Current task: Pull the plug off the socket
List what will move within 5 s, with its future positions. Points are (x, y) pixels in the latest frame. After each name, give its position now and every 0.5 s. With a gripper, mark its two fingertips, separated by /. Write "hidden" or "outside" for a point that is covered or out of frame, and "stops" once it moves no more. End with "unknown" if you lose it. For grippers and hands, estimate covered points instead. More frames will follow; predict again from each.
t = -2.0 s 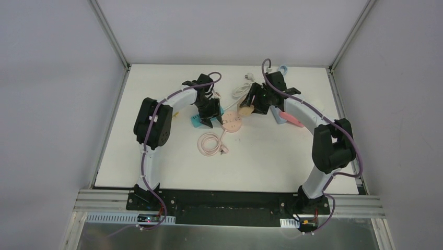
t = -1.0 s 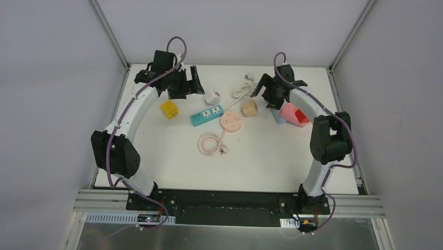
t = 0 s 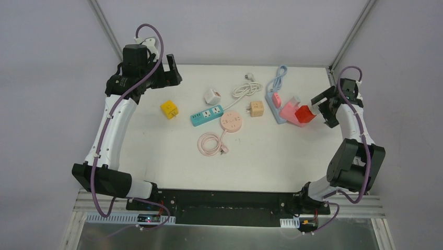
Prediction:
red cube adapter: (305, 114) (303, 113) (301, 112) (299, 111) (295, 119) (290, 128) (286, 132) (284, 134) (284, 135) (281, 136) (278, 136)
pink triangular socket: (293, 115) (291, 113) (289, 112) (288, 112) (285, 119) (281, 126) (277, 129) (276, 131) stops
light blue power strip: (276, 108) (275, 107) (272, 106) (271, 105) (271, 108) (270, 113) (267, 116) stops
white charger plug: (314, 109) (313, 106) (311, 105) (309, 105) (305, 115) (299, 125) (295, 129) (293, 133) (293, 132) (291, 132) (288, 133)
small white plug: (295, 102) (293, 100) (292, 99) (290, 98) (291, 106) (290, 113) (287, 117) (286, 119) stops
small pink plug: (277, 99) (276, 99) (274, 97) (272, 96) (273, 100) (273, 104) (271, 107) hidden hidden hidden hidden
robot's left gripper: (161, 80)/(181, 78) (170, 85)/(188, 81) (178, 86)/(194, 81) (180, 87)/(196, 81) (202, 92)/(217, 86) (235, 99)/(250, 95) (233, 103)/(248, 101) (256, 122)/(271, 120) (272, 124)/(285, 122) (275, 130)/(285, 129) (275, 132)/(283, 133)
robot's right gripper: (314, 105)/(325, 121) (309, 98)/(318, 109) (308, 100)/(319, 114) (306, 100)/(311, 107) (299, 109)/(301, 110) (297, 130)/(299, 132) (295, 127)/(297, 128) (286, 133)/(295, 141) (292, 129)/(299, 135) (290, 131)/(292, 133) (287, 131)/(289, 133)

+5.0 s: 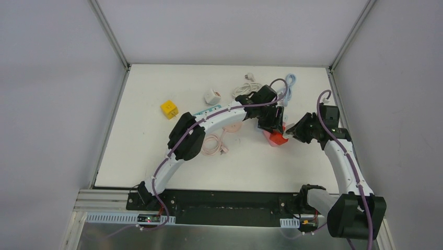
red cube adapter: (278, 136) (278, 137) (278, 137) (278, 137) (278, 137) (278, 137) (278, 137) (278, 137) (277, 137) (274, 137) (267, 140)
pink triangular socket: (273, 133) (272, 133) (272, 132) (271, 131) (271, 131) (271, 131) (271, 131) (271, 131) (270, 131) (268, 131) (261, 133)
white charger plug: (288, 133) (287, 134) (291, 126) (302, 128) (310, 128) (312, 133) stops
small white plug: (284, 120) (283, 121) (283, 121) (283, 121) (283, 121) (283, 121) (283, 121) (283, 121) (283, 121) (281, 123) (275, 126)
robot's left gripper: (275, 132)/(283, 133) (272, 133)/(278, 134) (271, 133)/(277, 134) (268, 130)/(282, 132) (244, 97)/(262, 100) (202, 92)/(222, 95) (204, 93)/(223, 95) (234, 108)/(249, 110) (248, 122)/(262, 122) (253, 118)/(267, 117) (249, 124)/(261, 124)
robot's right gripper: (287, 131)/(289, 133) (286, 133)/(288, 134) (290, 126)/(292, 128) (300, 124)/(302, 126) (309, 125)/(310, 127) (315, 131)/(317, 139) (319, 125)/(325, 142) (283, 109)/(294, 123) (280, 119)/(288, 128) (278, 121)/(281, 124) (270, 124)/(273, 128)

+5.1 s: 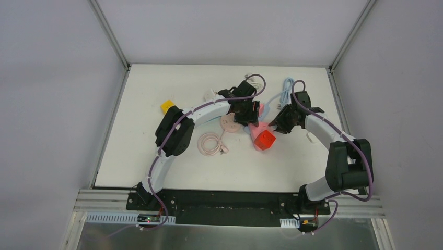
small white plug: (273, 127) (273, 127) (273, 127) (273, 129) (271, 129) (270, 128) (271, 128) (275, 122) (292, 118) (297, 121) (295, 124)
robot's left gripper: (248, 125)/(258, 125) (246, 125)/(257, 125) (245, 126)/(255, 127) (243, 127)/(253, 128) (243, 128)/(252, 129) (242, 128)/(250, 130) (242, 129)/(250, 131) (241, 130)/(249, 132) (238, 122)/(253, 125) (233, 109)/(248, 112) (222, 111)/(238, 116)
robot's right gripper: (269, 125)/(274, 129) (271, 126)/(273, 127) (270, 125)/(273, 128) (270, 127)/(273, 129) (269, 126)/(272, 129) (267, 125)/(270, 128) (270, 127)/(273, 130) (271, 121)/(274, 123) (299, 114)/(302, 118) (296, 119)/(298, 123) (294, 117)/(300, 131)

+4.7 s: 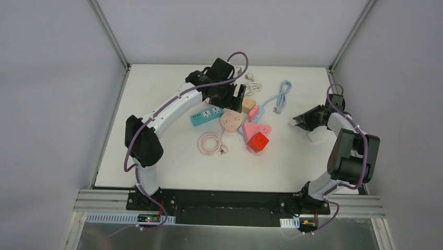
robot's left gripper: (226, 107)/(242, 111) (222, 114)/(237, 119) (223, 121)/(237, 125) (227, 121)/(241, 124) (235, 125)/(248, 126) (242, 128)/(254, 129) (240, 131)/(251, 132) stops
robot's right gripper: (295, 119)/(296, 123) (294, 116)/(302, 131) (264, 129)/(276, 144) (251, 135)/(264, 147) (255, 136)/(265, 143) stops

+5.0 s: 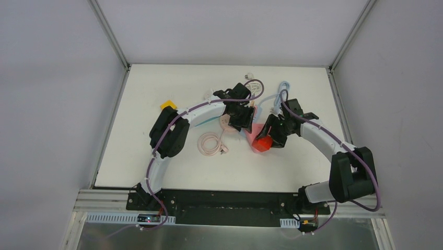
red cube adapter: (262, 142) (263, 142) (264, 142) (264, 142) (264, 141) (264, 140) (263, 139) (262, 138) (262, 138) (262, 132) (277, 139)
robot's right gripper: (256, 139)/(266, 145) (258, 138)/(267, 144) (258, 137)/(268, 144) (259, 138)/(269, 144) (259, 137)/(269, 143) (257, 135)/(267, 141) (258, 135)/(267, 142) (257, 135)/(267, 141) (257, 133)/(267, 141) (257, 128)/(265, 134) (276, 126)/(285, 133)

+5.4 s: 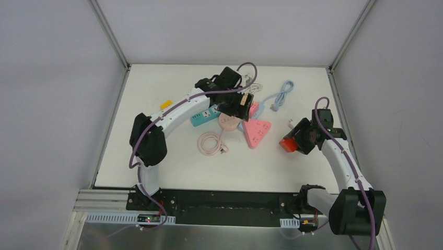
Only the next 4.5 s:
red cube adapter: (289, 144) (291, 152) (295, 154) (302, 156) stops
pink triangular socket: (256, 131) (256, 131) (256, 131) (256, 131) (256, 131) (256, 131) (257, 132) (263, 138) stops
small pink plug: (253, 109) (253, 109) (253, 109) (253, 109) (253, 109) (253, 110) (256, 113) (260, 119) stops
robot's left gripper: (234, 114)/(248, 119) (216, 102)/(234, 108) (212, 99)/(230, 104) (214, 101)/(231, 106) (216, 105)/(233, 108) (215, 110)/(232, 113) (222, 115)/(237, 117) (237, 122)/(248, 121) (246, 125)/(257, 125) (247, 130)/(256, 131)
robot's right gripper: (286, 138)/(294, 147) (286, 145)/(295, 157) (294, 136)/(305, 153) (289, 125)/(300, 141) (256, 102)/(270, 114) (252, 105)/(262, 113) (254, 112)/(256, 114) (258, 119)/(260, 120) stops

